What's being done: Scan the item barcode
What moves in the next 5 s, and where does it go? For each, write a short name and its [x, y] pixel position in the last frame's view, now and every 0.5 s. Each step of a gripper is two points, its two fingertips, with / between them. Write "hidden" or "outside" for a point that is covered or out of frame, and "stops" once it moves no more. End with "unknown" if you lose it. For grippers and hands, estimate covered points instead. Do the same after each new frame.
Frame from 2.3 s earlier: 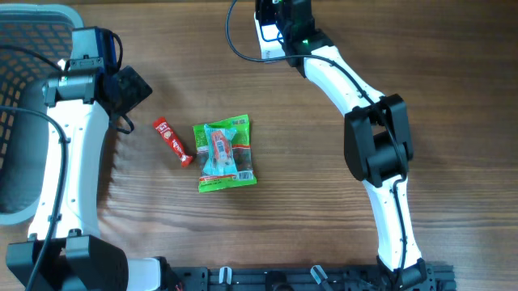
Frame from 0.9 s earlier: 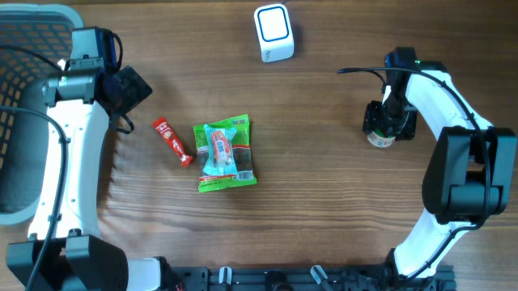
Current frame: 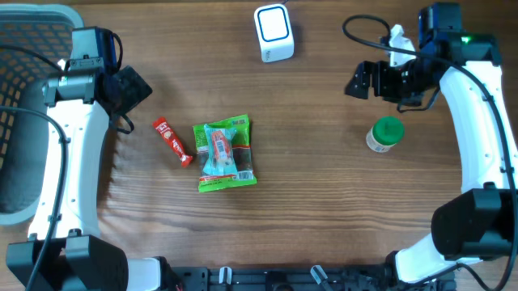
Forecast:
small pink and red pack: [220, 147] [220, 147] hidden hidden [284, 134] [305, 128] [305, 126] [306, 125] [306, 120] [305, 112] [299, 93]
robot's right gripper: [343, 91]/[376, 97] [228, 130]/[253, 121] [209, 145]/[230, 137] [231, 142]/[235, 141] [292, 139]/[300, 137] [291, 120]/[308, 120] [281, 117]/[294, 115] [288, 121]/[300, 119] [292, 126]/[301, 125] [299, 128]/[299, 128] [310, 111]/[311, 111]

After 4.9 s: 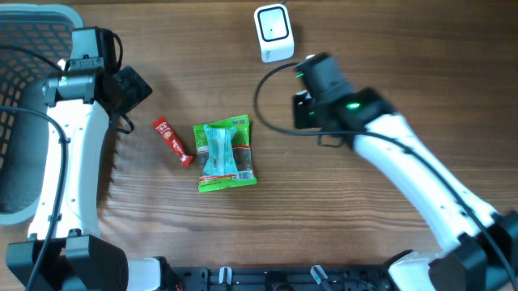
small jar with green lid: hidden hidden [384, 134] [384, 134] [384, 134] [391, 136] [396, 138] [402, 138] [407, 138] stops
small pink and red pack: [305, 106] [283, 59] [261, 11] [270, 14] [295, 36] [341, 104] [370, 144] [373, 143] stops
robot's right gripper: [306, 108]/[306, 108] [302, 58]/[303, 58] [264, 4]/[264, 4] [274, 10]/[275, 10] [299, 35]/[299, 35] [339, 133]/[339, 133] [371, 138]/[371, 138] [365, 141]/[381, 139] [243, 128]/[243, 128] [215, 152]/[216, 152] [205, 165]/[219, 160]

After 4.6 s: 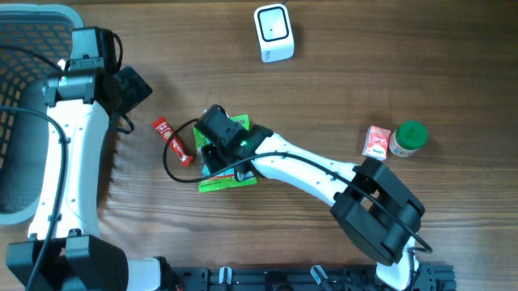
light teal packet: [219, 150] [219, 150] [218, 151] [217, 152] [214, 154] [214, 154] [216, 154] [222, 153] [237, 143] [237, 143] [247, 144]
robot's right gripper: [215, 157]/[215, 157] [203, 166]/[220, 160] [207, 148]/[207, 148] [206, 166]/[206, 166] [207, 168]/[207, 168] [193, 169]/[204, 166] [216, 128]/[236, 125] [219, 141]/[230, 140] [254, 123]/[254, 123] [245, 115]/[274, 119] [256, 135]/[256, 135]

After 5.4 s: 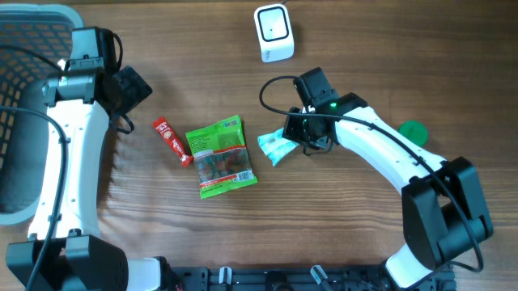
light teal packet: [283, 142] [286, 143] [284, 140] [282, 140] [286, 135] [289, 137] [289, 137] [291, 134] [301, 123] [312, 111] [317, 93]
robot's right gripper: [284, 133]/[299, 138] [276, 122]/[276, 122] [274, 138]/[274, 138] [267, 128]/[268, 128] [266, 159]/[266, 159] [302, 102]/[335, 98] [299, 129]/[315, 121] [304, 129]/[305, 128] [327, 101]/[329, 99] [329, 104]/[331, 103] [341, 96]/[343, 95]

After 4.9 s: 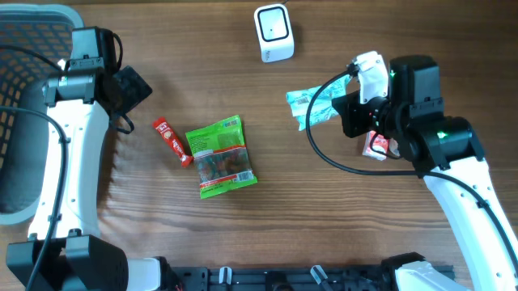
light teal packet: [320, 102] [306, 56] [292, 11] [280, 15] [291, 2] [319, 92] [335, 137] [336, 139] [340, 144] [344, 147] [345, 147]
robot's right gripper: [336, 102]/[338, 101] [352, 14]/[354, 14] outside [277, 17]/[278, 16] outside [326, 85]/[328, 84] [338, 128]/[360, 119] [314, 117]/[316, 117] [339, 153]/[340, 153] [322, 150]/[323, 150] [341, 158]/[341, 158]

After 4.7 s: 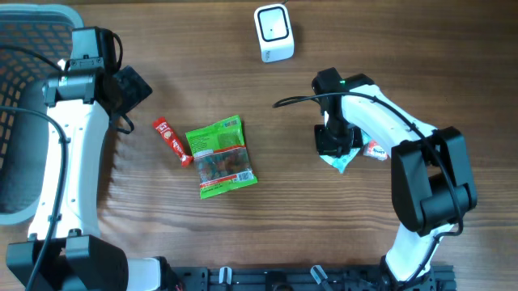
small jar with green lid: hidden hidden [410, 137] [430, 136] stops
small pink and red pack: [376, 142] [377, 142] [378, 143] [398, 140] [398, 140] [398, 140] [398, 140] [398, 140] hidden hidden hidden
light teal packet: [346, 148] [345, 146] [349, 145] [375, 144] stops
green snack bag: [221, 157] [221, 157] [221, 157] [221, 157] [221, 157] [224, 156] [249, 149] [295, 158] stops
robot's right gripper: [335, 156]/[335, 156] [322, 135]/[322, 135] [332, 151]/[332, 151] [316, 125]/[322, 125] [218, 154]/[234, 142] [234, 155]/[252, 147] [267, 149]/[290, 145] [303, 167]/[331, 161] [300, 147]/[324, 142] stops

